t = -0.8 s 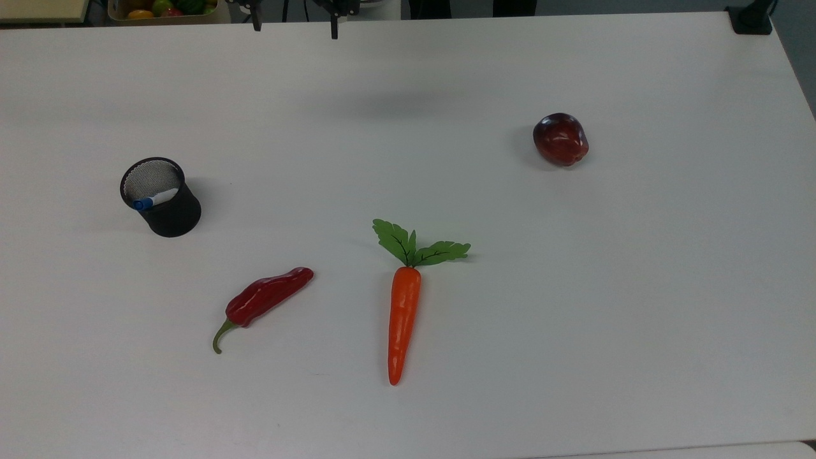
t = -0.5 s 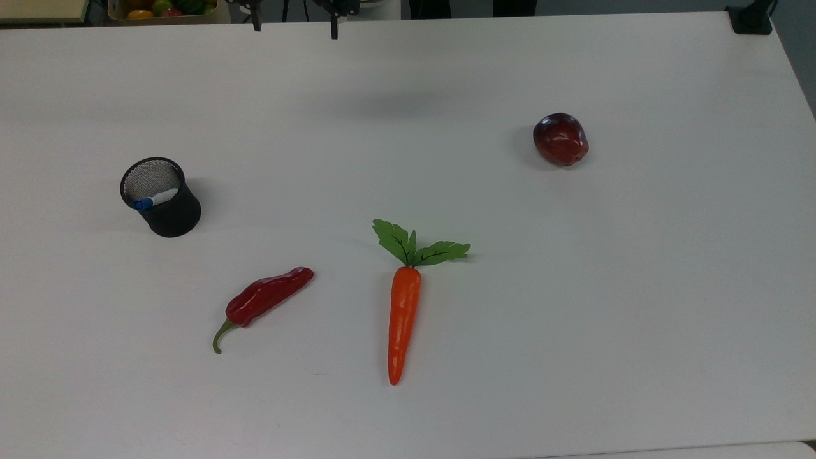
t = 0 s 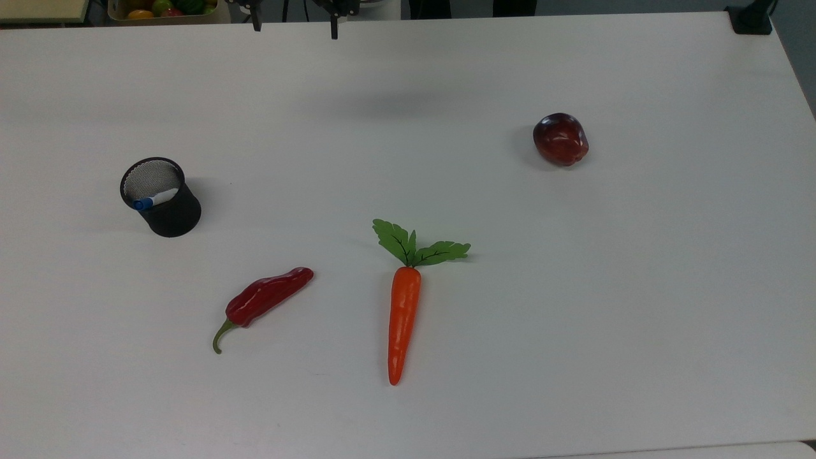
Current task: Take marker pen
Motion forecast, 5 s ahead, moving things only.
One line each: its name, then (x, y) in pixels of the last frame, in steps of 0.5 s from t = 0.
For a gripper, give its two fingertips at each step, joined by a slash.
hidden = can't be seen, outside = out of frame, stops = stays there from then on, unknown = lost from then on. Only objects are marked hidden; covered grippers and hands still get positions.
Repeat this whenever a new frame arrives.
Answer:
white marker with blue cap: (161, 198) (161, 198) (161, 198) (161, 198) (161, 198) (161, 198) (158, 198) (147, 196) (131, 190) (120, 170) (176, 154)
gripper: (261, 27)/(331, 34) (228, 32)/(297, 42) (147, 79)/(213, 95) (104, 134)/(169, 148) (103, 176)/(150, 187) (124, 202)/(162, 210) (131, 207)/(151, 211) (133, 207)/(145, 210) (109, 195)/(122, 199) (83, 168)/(97, 172) (134, 152)/(148, 156)

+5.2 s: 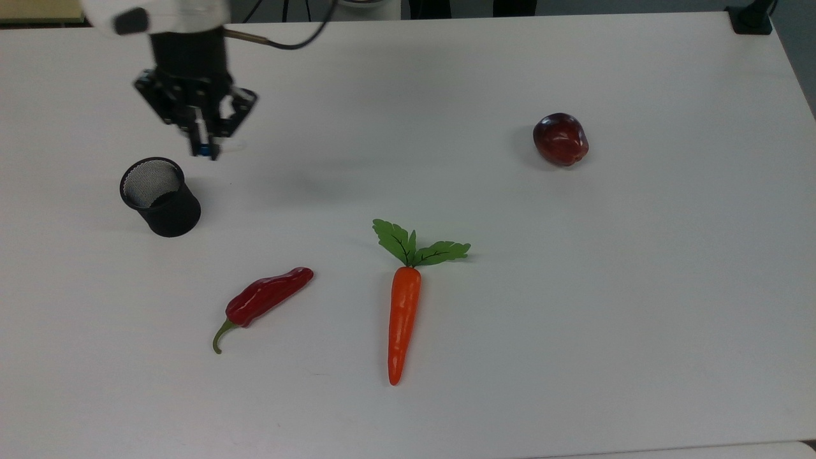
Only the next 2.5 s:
white marker with blue cap: (223, 148) (312, 139) (365, 142) (378, 153) (381, 167) (385, 168)
gripper: (194, 153)/(208, 156) (309, 147)/(322, 148) (360, 156)/(372, 158) (369, 168)/(382, 170) (351, 166)/(399, 171) (340, 133)/(403, 139)

